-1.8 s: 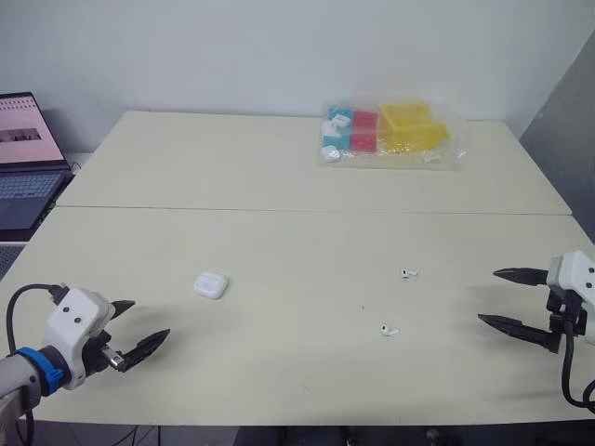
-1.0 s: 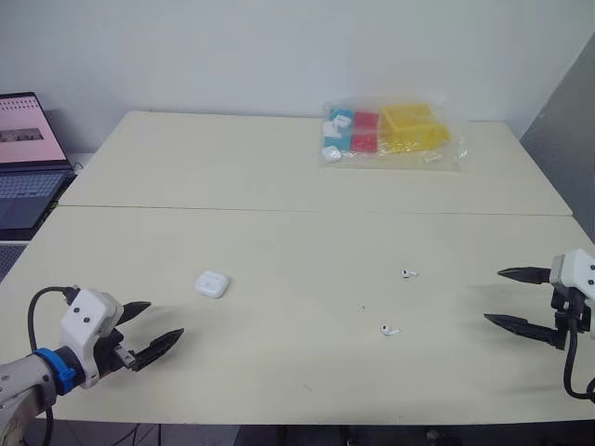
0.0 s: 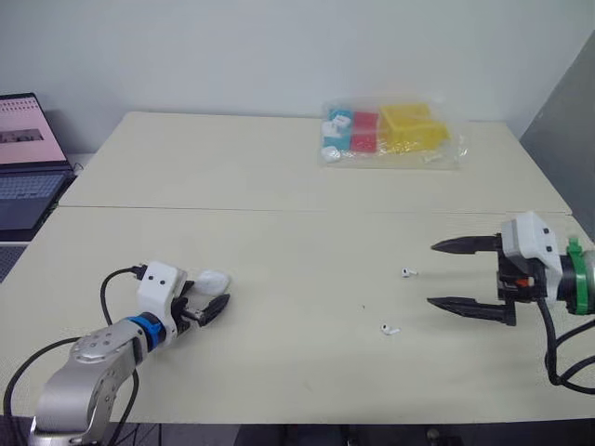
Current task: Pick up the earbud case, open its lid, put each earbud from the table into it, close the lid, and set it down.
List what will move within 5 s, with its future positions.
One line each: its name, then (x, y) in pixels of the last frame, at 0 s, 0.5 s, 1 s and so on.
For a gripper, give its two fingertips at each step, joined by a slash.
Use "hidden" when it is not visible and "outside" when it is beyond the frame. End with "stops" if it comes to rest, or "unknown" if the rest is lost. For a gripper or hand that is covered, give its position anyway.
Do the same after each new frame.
white earbud case: (212, 284) (212, 283) (243, 280) (321, 272) (347, 269) (346, 269) (346, 268) (367, 272) (369, 277) (358, 282) (358, 283)
left gripper: (195, 282)/(230, 295) (199, 278)/(228, 289) (235, 269)/(257, 287) (319, 255)/(331, 289) (349, 250)/(352, 290) (349, 250)/(352, 290) (348, 247)/(354, 287) (329, 253)/(340, 294) (331, 258)/(343, 298) (348, 263)/(358, 301) (349, 275)/(356, 292)
right gripper: (430, 247)/(427, 299) (418, 245)/(416, 299) (405, 244)/(399, 292) (391, 242)/(374, 275) (357, 270)/(340, 290) (350, 269)/(337, 283) (350, 266)/(337, 277) (369, 266)/(362, 283) (370, 267)/(367, 288) (360, 270)/(358, 292) (358, 272)/(356, 296)

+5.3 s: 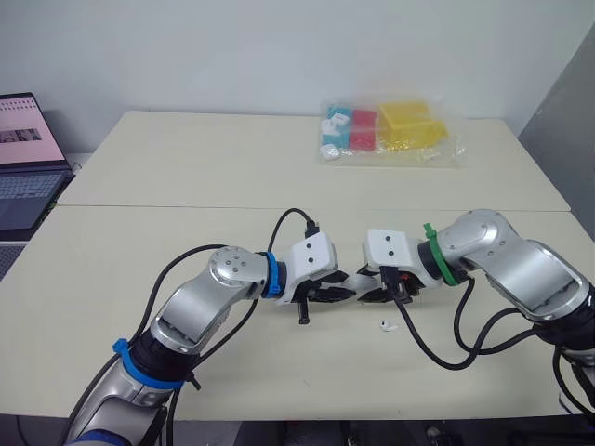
white earbud case: (361, 284) (347, 282) (340, 270) (345, 269) (341, 268) (321, 258) (321, 260) (324, 261) (327, 260) stops
white earbud: hidden (407, 269) (407, 269) hidden hidden (402, 267) (406, 269) (406, 269) (417, 283) (449, 311) (471, 324)
left gripper: (350, 276)/(356, 293) (340, 275)/(346, 290) (333, 266)/(340, 279) (336, 266)/(344, 279) (332, 270)/(340, 284) (313, 263)/(322, 273) (313, 264)/(322, 275) (315, 265)/(325, 275) (318, 265)/(327, 275) stops
right gripper: (357, 272)/(357, 300) (390, 237)/(393, 275) (355, 237)/(355, 277) (345, 234)/(344, 274) (356, 231)/(354, 270) (411, 245)/(407, 280) (408, 253)/(406, 282) (401, 260)/(400, 278) (411, 278)/(412, 290) (443, 306)/(445, 318) (463, 313)/(467, 333)

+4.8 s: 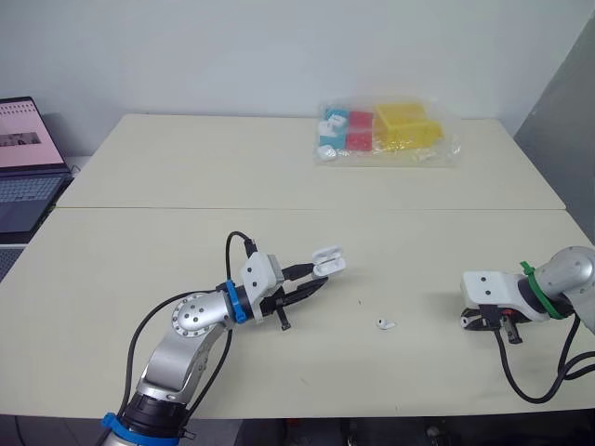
white earbud case: (329, 262) (328, 266) (328, 270) (328, 271) (330, 262) (332, 250) (334, 238) stops
white earbud: (468, 321) (476, 327) (478, 328) (478, 328) (443, 298) (400, 259) (357, 221) (343, 218) (341, 224) (341, 229) (343, 236)
left gripper: (320, 267)/(329, 277) (320, 270)/(329, 281) (319, 274)/(328, 286) (319, 275)/(328, 287) (321, 266)/(331, 278) (324, 254)/(334, 266) (327, 243)/(337, 254) stops
right gripper: (462, 315)/(464, 328) (464, 310)/(472, 340) (468, 307)/(471, 341) (469, 316)/(470, 342) (437, 289)/(436, 308) (396, 251)/(393, 267) (356, 214)/(350, 225) (342, 209)/(335, 219) (341, 214)/(334, 225) (341, 219)/(334, 231) (353, 237)/(344, 258)

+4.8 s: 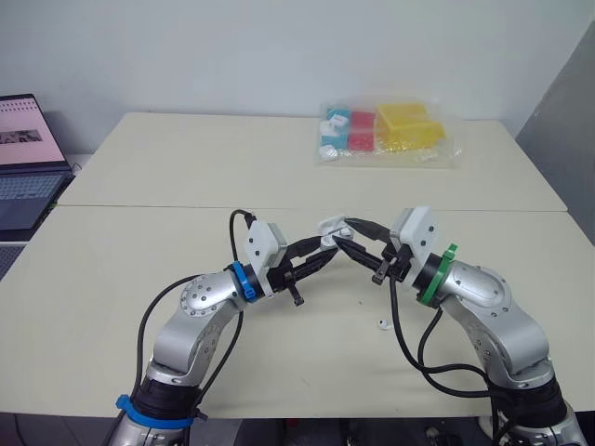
white earbud case: (336, 233) (336, 240) (337, 246) (336, 249) (336, 251) (333, 255) (332, 260) stops
white earbud: (342, 233) (344, 240) (345, 246) (344, 250) (344, 252) (342, 256) (341, 261) stops
white earbud: (387, 325) (387, 325) (387, 325) (387, 325) (397, 329) (463, 336) (479, 342) stops
left gripper: (328, 238)/(338, 248) (328, 244)/(338, 255) (328, 250)/(337, 261) (327, 253)/(337, 265) (327, 254)/(337, 266) (325, 260)/(335, 271) (324, 264)/(334, 275) stops
right gripper: (344, 219)/(332, 237) (368, 262)/(361, 289) (391, 306)/(390, 341) (381, 306)/(380, 336) (391, 321)/(391, 337) (456, 330)/(460, 344) (471, 326)/(477, 349) (478, 324)/(483, 352) (477, 326)/(480, 353) (472, 330)/(475, 353) (473, 336)/(476, 352)

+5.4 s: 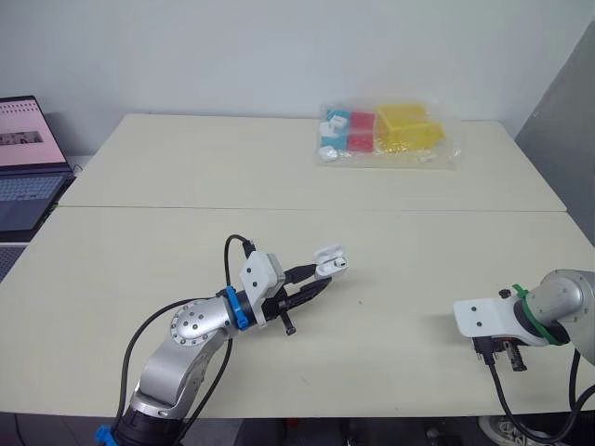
white earbud case: (330, 262) (334, 250) (336, 235) (335, 233) (333, 233) (332, 232) (331, 233) (330, 235) (329, 237) (328, 240) (327, 244)
white earbud: (339, 263) (342, 254) hidden hidden hidden (339, 233) (339, 234) (338, 235) (338, 236) (337, 239) (335, 244)
white earbud: (478, 345) (419, 291) (333, 224) (330, 232) (333, 269) (336, 307) (332, 333) (322, 352) (313, 370) (309, 377) (309, 377)
left gripper: (323, 267)/(332, 278) (326, 255)/(336, 266) (329, 239)/(339, 250) (328, 237)/(339, 248) (326, 237)/(337, 247) (325, 236)/(335, 247) (324, 237)/(334, 248) (322, 239)/(332, 250) (321, 241)/(331, 253) (320, 244)/(329, 256) (319, 248)/(329, 260)
right gripper: (473, 340)/(476, 350) (414, 284)/(414, 298) (333, 216)/(326, 229) (330, 217)/(321, 230) (331, 220)/(314, 242) (332, 224)/(306, 254) (336, 222)/(307, 257) (343, 217)/(314, 254) (350, 213)/(322, 251) (349, 246)/(332, 291) (343, 304)/(344, 361)

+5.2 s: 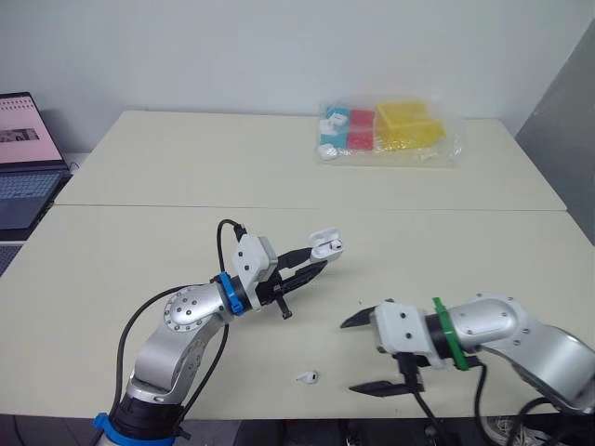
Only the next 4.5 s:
white earbud: (309, 377) (309, 377) (308, 376) (335, 365) (399, 342) (437, 331) (441, 332) stops
right gripper: (340, 327)/(349, 388) (318, 334)/(323, 390) (308, 351)/(314, 391) (334, 357)/(337, 371) (397, 335)/(404, 347) (439, 319)/(454, 339) (446, 310)/(459, 341) (435, 310)/(420, 332) (445, 317)/(416, 332) (472, 323)/(440, 336)

